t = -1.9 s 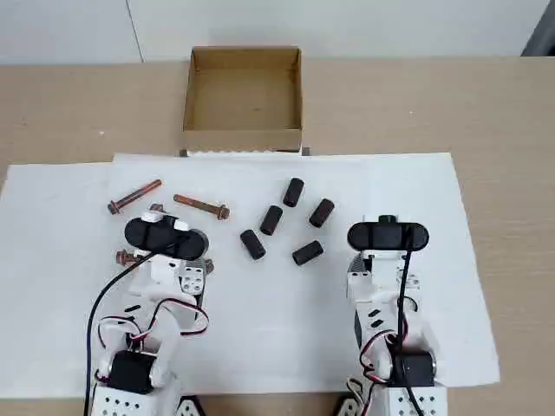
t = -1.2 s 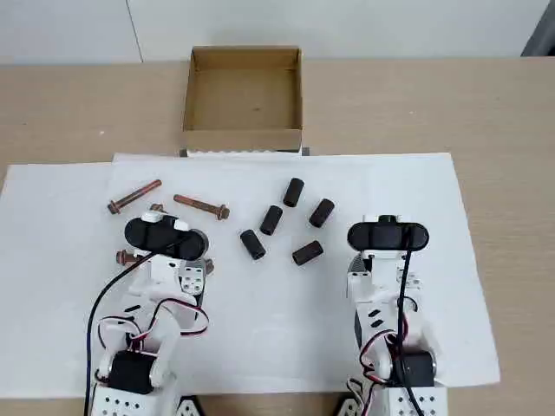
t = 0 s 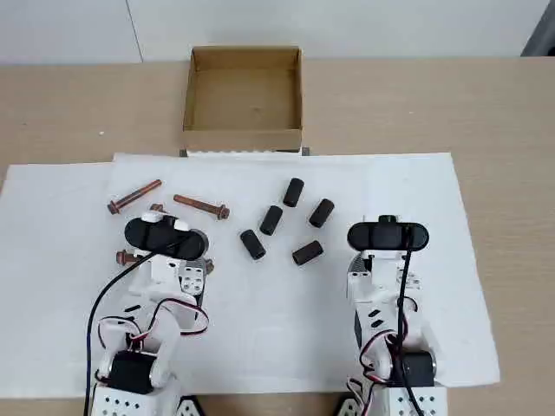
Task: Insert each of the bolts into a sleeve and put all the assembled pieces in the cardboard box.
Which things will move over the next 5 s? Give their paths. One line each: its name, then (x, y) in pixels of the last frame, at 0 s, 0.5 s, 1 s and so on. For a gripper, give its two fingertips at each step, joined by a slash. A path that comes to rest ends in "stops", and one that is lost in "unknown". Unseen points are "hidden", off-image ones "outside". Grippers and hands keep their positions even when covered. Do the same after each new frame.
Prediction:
left gripper: (191, 232)/(199, 234) (197, 234)/(205, 236) (200, 235)/(207, 237) (197, 237)/(204, 238) (194, 237)/(202, 239) (188, 240)/(196, 242) (183, 219)/(191, 221) (182, 206)/(190, 207) (179, 206)/(189, 207) (176, 203)/(186, 205) (173, 201)/(183, 202)

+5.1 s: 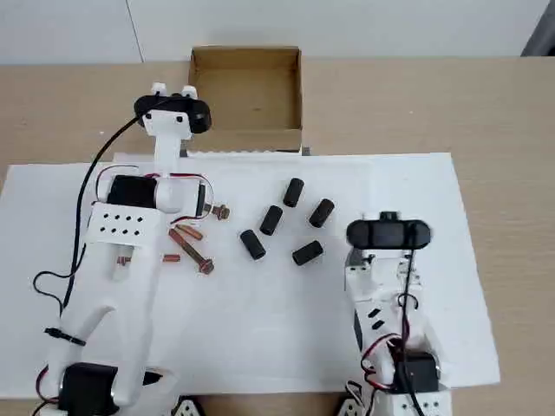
rusty flanged bolt: (202, 206) (202, 206) (202, 206) (202, 206) (202, 206) (202, 206) (202, 207) (203, 208) (205, 200) (209, 179) hidden
left gripper: (173, 200)/(183, 202) (173, 200)/(183, 202) (172, 192)/(186, 196) (176, 186)/(190, 202) (186, 183)/(190, 207) (191, 188)/(191, 212) (199, 195)/(199, 212) (207, 201)/(206, 213) (210, 195)/(210, 205) (216, 174)/(216, 184) (212, 148)/(220, 153)
right gripper: (360, 244)/(369, 243) (358, 236)/(367, 235) (358, 231)/(367, 231) (367, 236)/(376, 235) (403, 254)/(411, 254) (403, 261)/(412, 261) (403, 261)/(412, 261) (403, 261)/(412, 261) (403, 261)/(412, 261) (403, 261)/(412, 261) (408, 255)/(417, 255)

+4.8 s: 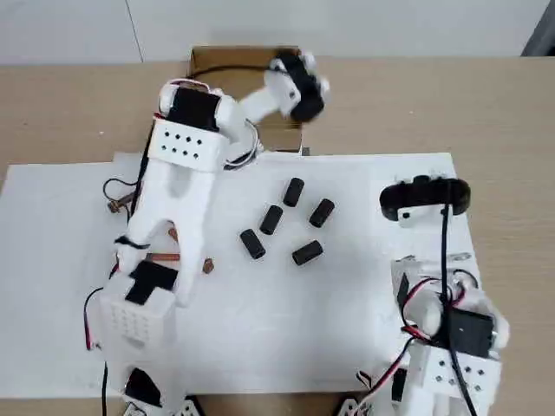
rusty flanged bolt: hidden (206, 157) (167, 199) (156, 241) (153, 237) (151, 234) (151, 234) (151, 235) (153, 239) (160, 243) (166, 246)
black cylindrical sleeve: (322, 212) (322, 212) (322, 212) (322, 212) (322, 212) (322, 212) (320, 212) (319, 211) (323, 210) (335, 202) (348, 194)
left gripper: (218, 149)/(225, 156) (203, 146)/(213, 148) (162, 189)/(173, 190) (151, 230)/(162, 231) (148, 226)/(159, 227) (146, 223)/(157, 224) (146, 223)/(157, 224) (146, 223)/(157, 224) (149, 226)/(160, 227) (154, 228)/(168, 230) (160, 230)/(175, 233)
right gripper: (405, 258)/(414, 258) (412, 251)/(421, 251) (369, 224)/(386, 223) (324, 197)/(349, 192) (316, 201)/(341, 196) (307, 205)/(333, 200) (308, 211)/(330, 207) (309, 216)/(328, 212) (313, 214)/(331, 211) (325, 208)/(346, 205) (337, 202)/(360, 200)

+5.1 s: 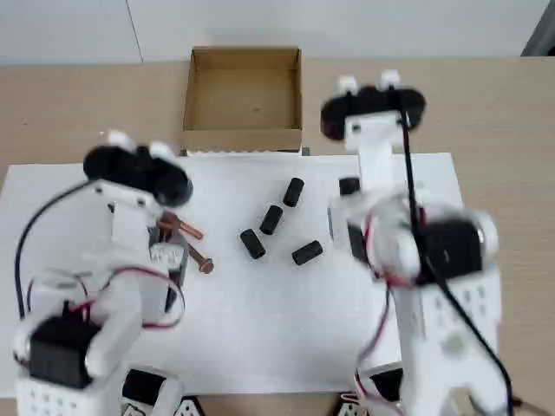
rusty flanged bolt: (167, 247) (167, 252) (177, 243) (222, 243) (234, 244) (245, 245) (258, 254) (271, 270) (283, 275) (294, 270) (306, 265)
black cylindrical sleeve: (350, 192) (357, 232) (306, 259) (282, 276) (278, 275) (275, 275) (274, 275) (275, 275) hidden hidden hidden
left gripper: (161, 231)/(177, 234) (159, 237)/(177, 236) (156, 234)/(175, 225) (199, 234)/(219, 224) (212, 235)/(231, 226) (225, 235)/(243, 227) (240, 245)/(258, 239) (253, 260)/(270, 263) (243, 258)/(258, 265) (219, 246)/(232, 250) (194, 233)/(206, 235)
right gripper: (339, 201)/(362, 198) (343, 234)/(369, 231) (302, 270)/(319, 256) (275, 286)/(292, 270) (272, 286)/(289, 270) (268, 285)/(286, 269) (267, 285)/(284, 269) (268, 286)/(285, 269) (274, 283)/(292, 268) (285, 278)/(304, 264) (296, 273)/(316, 261)

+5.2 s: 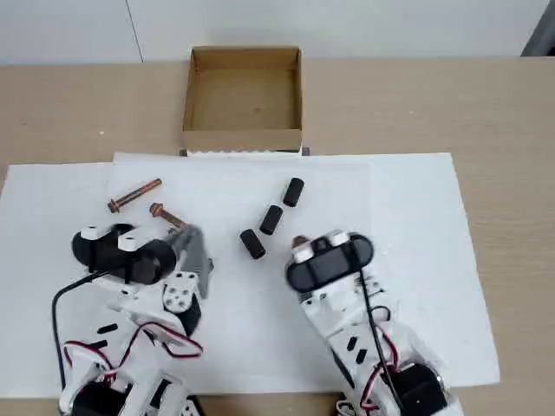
rusty flanged bolt: (310, 263) (341, 248) (337, 192) (310, 126) hidden hidden hidden (288, 101) stops
black cylindrical sleeve: hidden hidden (335, 182) (310, 129) hidden hidden hidden (288, 101) stops
left gripper: (185, 228)/(195, 229) (167, 234)/(176, 235) (166, 239)/(174, 239) (167, 240)/(176, 241) (167, 240)/(176, 241) (167, 240)/(176, 241) (167, 240)/(176, 241) (167, 240)/(176, 241) (149, 246)/(157, 246) (126, 253)/(134, 252) (116, 256)/(125, 254)
right gripper: (300, 271)/(321, 260) (328, 249)/(351, 243) (324, 199)/(348, 194) (299, 137)/(320, 132) (277, 96)/(296, 90) (268, 89)/(288, 82) (267, 87)/(292, 79) (277, 102)/(303, 94) (268, 146)/(293, 136) (253, 195)/(277, 184) (247, 227)/(270, 215)

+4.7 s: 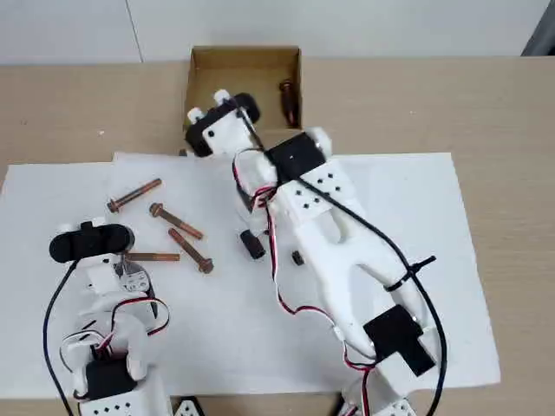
black cylindrical sleeve: (252, 244) (252, 244) (252, 244) (252, 244) (252, 244) (257, 234) (265, 219) hidden (425, 251) (435, 260) (447, 262)
left gripper: (116, 256)/(125, 254) (116, 256)/(125, 254) (116, 256)/(125, 254) (116, 256)/(125, 254) (116, 256)/(125, 254) (116, 256)/(125, 254) (116, 256)/(125, 254) (114, 253)/(122, 251) (105, 248)/(114, 246) (102, 243)/(111, 239) (113, 248)/(126, 239)
right gripper: (247, 215)/(271, 203) (247, 235)/(270, 223) (243, 244)/(265, 231) (240, 252)/(262, 239) (242, 251)/(260, 240) (248, 240)/(265, 230) (282, 214)/(301, 206) (355, 219)/(378, 217) (412, 255)/(436, 260) (422, 260)/(446, 269) (433, 261)/(456, 272)

